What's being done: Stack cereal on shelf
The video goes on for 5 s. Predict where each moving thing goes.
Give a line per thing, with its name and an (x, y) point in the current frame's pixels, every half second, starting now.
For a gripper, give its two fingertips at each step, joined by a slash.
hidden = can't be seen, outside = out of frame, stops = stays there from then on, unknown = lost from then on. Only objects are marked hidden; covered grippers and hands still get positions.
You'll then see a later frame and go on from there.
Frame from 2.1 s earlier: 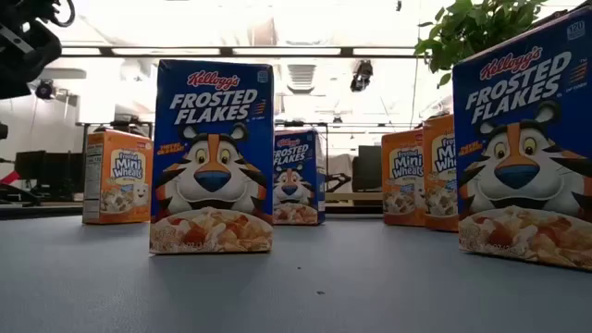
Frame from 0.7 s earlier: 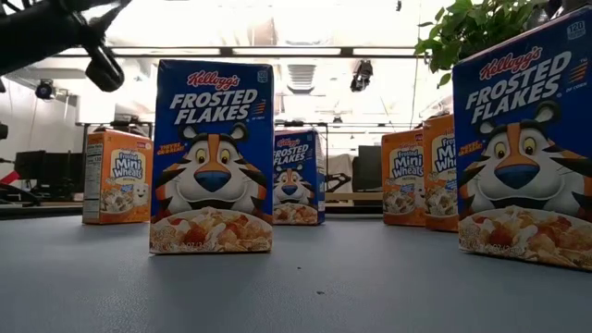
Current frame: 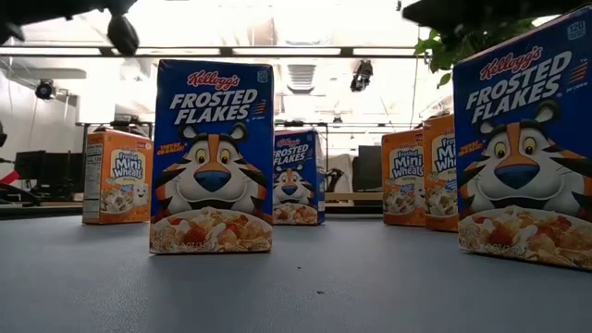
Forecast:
orange Mini Wheats cereal box: (410, 178) (410, 178) (410, 178) (410, 178) (410, 178) (409, 177) (409, 177) (399, 162) (356, 117) (298, 97) (272, 121)
robot's left gripper: outside (190, 6)/(190, 6) (184, 0)/(184, 0) (184, 0)/(184, 0) (184, 0)/(184, 0) outside outside outside outside (173, 4)/(173, 4) outside
robot's right gripper: (389, 28)/(389, 28) (357, 61)/(357, 61) (421, 102)/(421, 102) (405, 109)/(416, 114) (399, 131)/(414, 131) (401, 151)/(413, 149) (404, 152)/(411, 151) (394, 134)/(401, 134) (351, 87)/(358, 90) (291, 76)/(297, 79) (275, 133)/(278, 132)

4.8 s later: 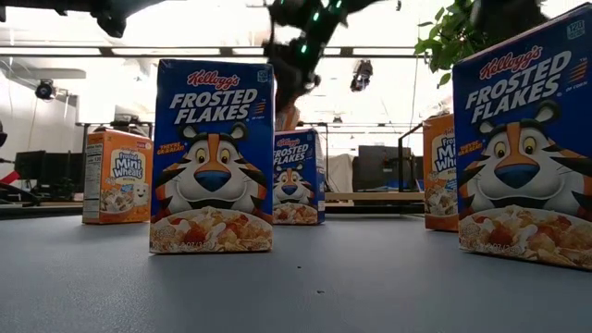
robot's right gripper: (275, 115)/(279, 114) (272, 136)/(276, 135) (271, 142)/(277, 139) (275, 116)/(281, 115) (297, 139)/(297, 139) (281, 139)/(281, 139) (263, 148)/(263, 148) (266, 149)/(266, 149) (261, 156)/(261, 155) stops

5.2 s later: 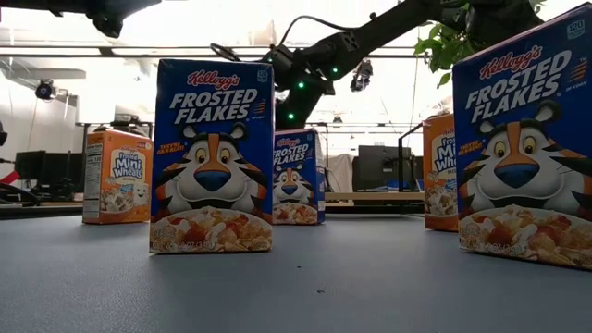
robot's left gripper: (162, 1)/(162, 1) (162, 1)/(162, 1) (162, 1)/(162, 1) (162, 1)/(162, 1) (167, 5)/(167, 5) (189, 14)/(189, 14) (215, 24)/(215, 24) (210, 85)/(208, 80) (213, 122)/(202, 118) (213, 138)/(204, 140) (210, 139)/(205, 140)
robot's right gripper: (266, 165)/(266, 165) (267, 163)/(267, 163) (264, 161)/(264, 161) (267, 163)/(267, 163) (269, 105)/(269, 105) (292, 58)/(292, 58) (335, 35)/(335, 35) (373, 6)/(373, 6) (385, 3)/(385, 3) stops

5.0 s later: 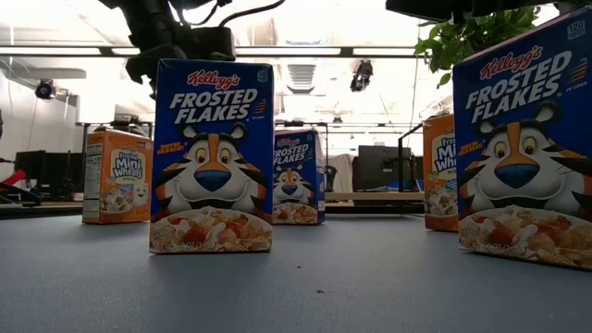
green Apple Jacks cereal box: hidden (241, 92) (305, 81) (318, 130) (318, 144) (318, 154) (318, 161) stops
robot's left gripper: (210, 139)/(205, 140) (241, 54)/(235, 51) (298, 60)/(297, 57) (308, 110)/(311, 111) (312, 124)/(315, 125) (313, 123)/(318, 125) (311, 99)/(312, 101) (316, 128)/(316, 128) (313, 129)/(313, 129) (313, 110)/(313, 110) (302, 124)/(302, 124)

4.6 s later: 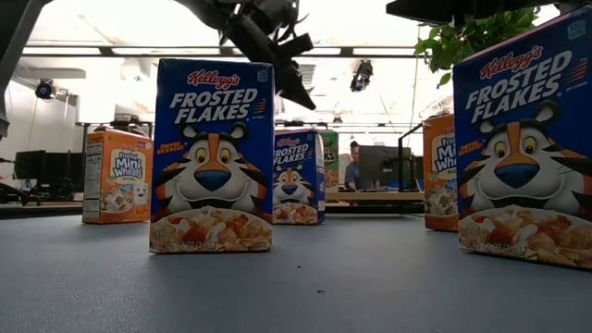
robot's left gripper: (312, 106)/(312, 106) (302, 126)/(302, 126) (306, 136)/(306, 136) (320, 118)/(320, 118) (322, 135)/(322, 135) (321, 133)/(321, 133) (322, 125)/(322, 125) (315, 151)/(315, 151) (319, 147)/(319, 147) (326, 109)/(326, 109) (325, 122)/(325, 122)

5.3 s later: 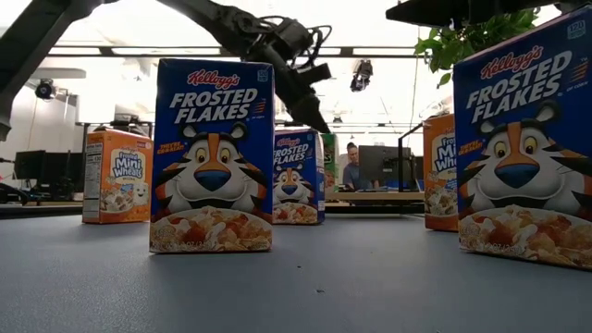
robot's left gripper: (327, 129)/(327, 129) (325, 135)/(325, 135) (323, 135)/(323, 135) (324, 129)/(324, 129) (323, 128)/(323, 128) (319, 152)/(319, 152) (319, 152)/(319, 152) (317, 160)/(317, 160) (321, 146)/(321, 146) (316, 124)/(316, 124) (317, 136)/(317, 136)

